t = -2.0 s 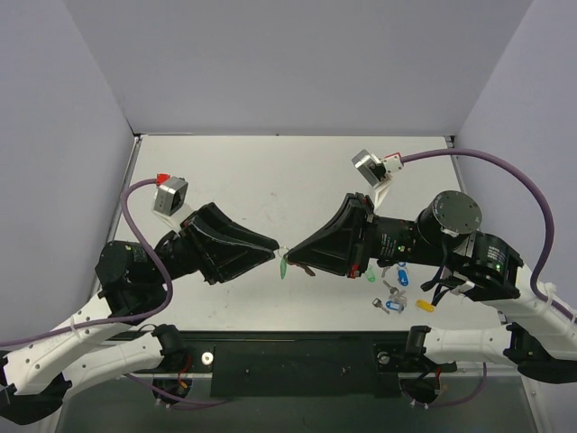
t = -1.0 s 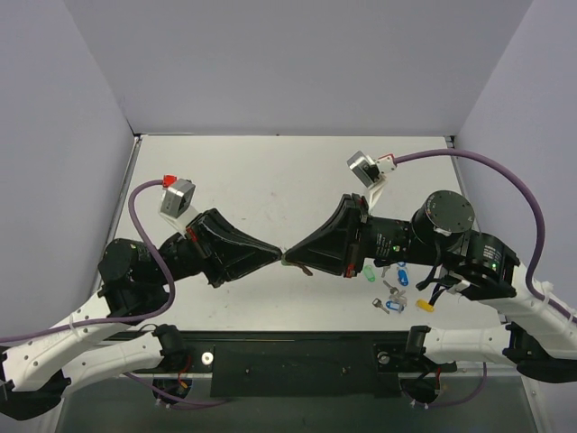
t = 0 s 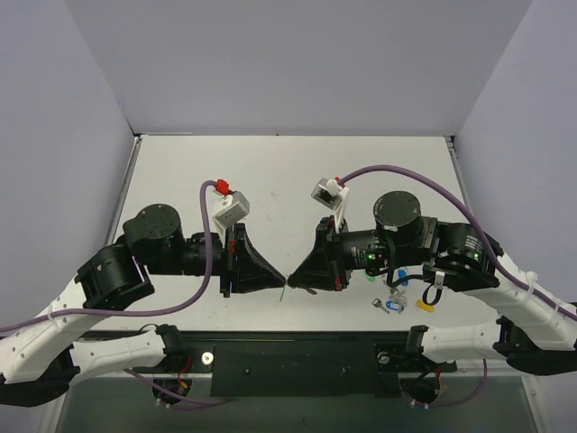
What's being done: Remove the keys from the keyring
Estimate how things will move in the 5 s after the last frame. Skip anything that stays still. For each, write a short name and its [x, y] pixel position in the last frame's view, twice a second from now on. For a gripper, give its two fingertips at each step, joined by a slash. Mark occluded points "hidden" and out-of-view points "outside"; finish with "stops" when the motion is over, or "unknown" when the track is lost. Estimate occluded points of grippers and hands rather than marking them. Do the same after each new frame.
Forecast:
green key tag: [283, 291] [288, 295] [296, 288] [292, 278] [283, 262] [279, 267] [283, 261] [281, 265] [280, 262] [281, 261] [285, 272]
silver key: [303, 286] [305, 292] [312, 290] [308, 282] [298, 263] [297, 264] [297, 265] [297, 265] [294, 264] [294, 263] [301, 272]
thin metal keyring: [288, 281] [290, 288] [297, 283] [294, 272] [285, 251] [283, 252] [283, 253] [283, 253] [283, 250] [284, 250] [290, 262]
robot's left gripper: [284, 282]/[284, 282] [288, 290]/[288, 291] [259, 263]/[264, 286] [262, 248]/[265, 264] [263, 244]/[263, 255] [268, 237]/[267, 245] [280, 238]/[280, 244] [276, 237]/[275, 245] [280, 239]/[279, 244] [281, 242]/[281, 242] [289, 253]/[289, 253]
robot's right gripper: [289, 279]/[290, 277] [295, 289]/[296, 287] [300, 289]/[302, 287] [297, 273]/[298, 272] [290, 248]/[290, 246] [288, 254]/[288, 253] [288, 254]/[288, 253] [288, 254]/[288, 253] [285, 253]/[285, 251] [285, 252]/[285, 251] [292, 259]/[292, 257]

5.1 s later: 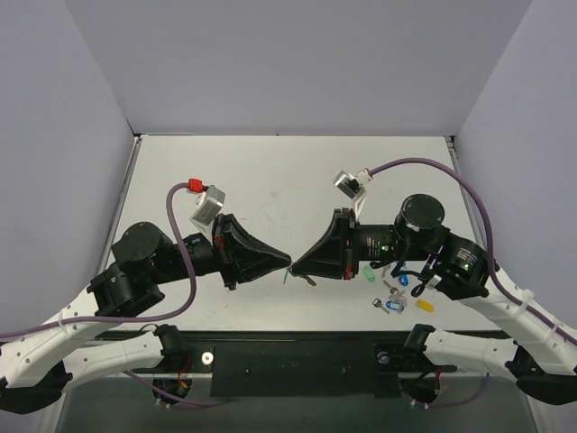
green key tag: [286, 276] [285, 282] [279, 283] [275, 284] [271, 276] [263, 253] [263, 264] [261, 253] [267, 268] [267, 263] [268, 270]
silver key: [303, 275] [301, 282] [299, 281] [295, 281] [290, 276] [279, 261] [277, 258] [280, 259] [280, 259] [280, 260] [283, 267]
thin metal keyring: [291, 265] [289, 272] [286, 272] [283, 272] [277, 266] [267, 250] [261, 249] [264, 251] [266, 251] [266, 251] [270, 256]
robot's left gripper: [291, 260]/[291, 260] [290, 270]/[290, 270] [284, 270]/[284, 270] [284, 272]/[284, 272] [280, 268]/[285, 293] [247, 248]/[244, 274] [251, 243]/[249, 260] [257, 241]/[255, 253] [264, 242]/[263, 250] [263, 246]/[263, 246] [268, 252]/[268, 252]
robot's right gripper: [292, 266]/[293, 265] [291, 274]/[291, 272] [285, 272]/[286, 271] [283, 273]/[284, 272] [272, 259]/[273, 258] [268, 250]/[268, 249] [269, 248]/[269, 246] [270, 249]/[270, 248] [270, 249]/[270, 248] [270, 250]/[270, 249] [273, 258]/[273, 257]

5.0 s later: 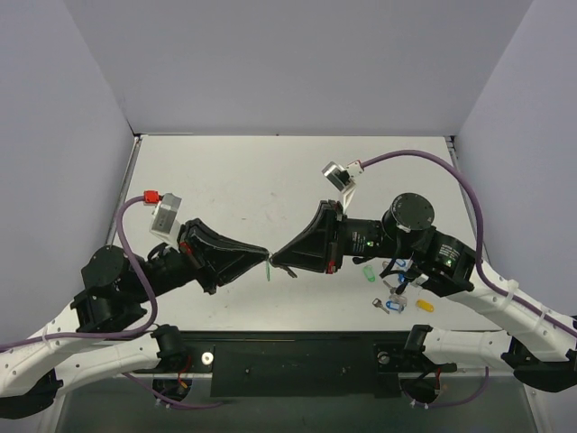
green key tag: [268, 270] [272, 272] [272, 284] [269, 285] [259, 277] [258, 268] [255, 270] [257, 269] [259, 271] [263, 278] [267, 284]
silver key: [283, 267] [287, 276] [288, 282] [281, 281] [274, 274] [270, 269] [270, 269] [270, 269] [272, 271] [278, 277] [284, 283]
thin metal keyring: [270, 256] [273, 267] [275, 275] [266, 272] [258, 264] [255, 258] [255, 258] [257, 258] [260, 260] [266, 267] [271, 272]
robot's left gripper: [268, 252]/[268, 252] [273, 264]/[273, 264] [276, 273]/[276, 273] [262, 256]/[271, 277] [239, 247]/[241, 265] [243, 245]/[244, 256] [251, 247]/[252, 254] [254, 250]/[254, 250] [258, 254]/[258, 254] [266, 264]/[266, 264] [274, 271]/[274, 271]
robot's right gripper: [273, 258]/[273, 256] [275, 269]/[276, 267] [276, 276]/[277, 275] [270, 273]/[270, 272] [263, 265]/[263, 264] [260, 260]/[260, 258] [260, 259]/[260, 258] [260, 259]/[260, 257] [261, 261]/[262, 260] [267, 269]/[268, 267] [272, 276]/[273, 274]

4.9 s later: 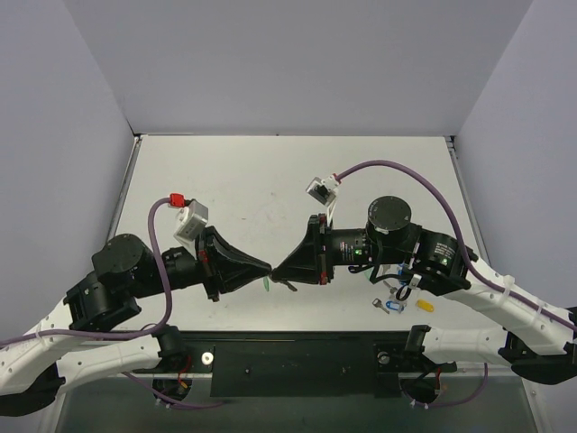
green key tag: [266, 283] [270, 288] [260, 281] [250, 272] [241, 273] [240, 274] [241, 276] [239, 286] [201, 343] [197, 347] [197, 346]
silver key: [283, 281] [288, 289] [276, 285] [265, 276] [257, 276] [255, 278] [256, 279] [261, 280] [263, 283] [261, 278] [273, 259]
thin metal keyring: [270, 272] [276, 278] [262, 276] [251, 264] [244, 263] [243, 265] [244, 266] [250, 265] hidden hidden hidden
robot's left gripper: [272, 269]/[272, 269] [277, 271]/[279, 276] [252, 257]/[259, 276] [241, 261]/[242, 273] [238, 257]/[238, 264] [238, 258]/[238, 260] [240, 258]/[240, 258] [252, 259]/[252, 259] [261, 263]/[261, 263] [254, 255]/[254, 255] [249, 245]/[249, 245]
robot's right gripper: [271, 274]/[272, 273] [276, 282]/[276, 281] [263, 275]/[264, 273] [254, 264]/[254, 263] [246, 266]/[247, 265] [244, 269]/[245, 267] [244, 270]/[245, 268] [250, 273]/[251, 271] [252, 276]/[253, 275] [250, 271]/[251, 269] [263, 251]/[265, 250]

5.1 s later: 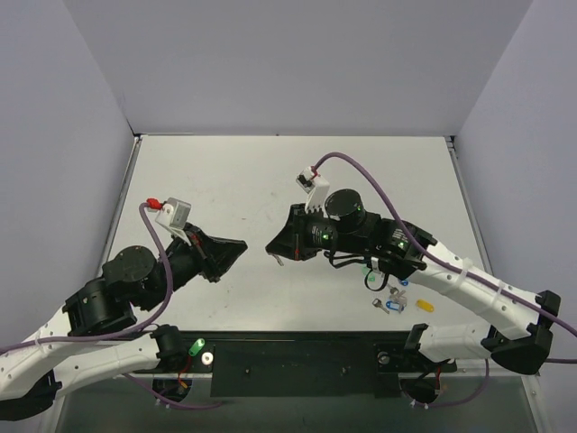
silver key: [275, 256] [281, 249] [280, 242] [282, 273] [285, 298] stops
robot's left gripper: [245, 243]/[246, 243] [221, 239]/[236, 240] [213, 239]/[229, 240] [210, 239]/[225, 240] [210, 239]/[225, 240] [201, 235]/[216, 236] [193, 231]/[207, 231] [187, 232]/[201, 232] stops
robot's right gripper: [268, 247]/[270, 247] [283, 245]/[285, 244] [280, 234]/[282, 234] [266, 232]/[293, 230] [241, 269]/[270, 268] [195, 308]/[222, 313] [193, 332]/[216, 337] [186, 338]/[206, 342] [187, 340]/[204, 342] [196, 342]/[198, 342] [206, 283]/[225, 281]

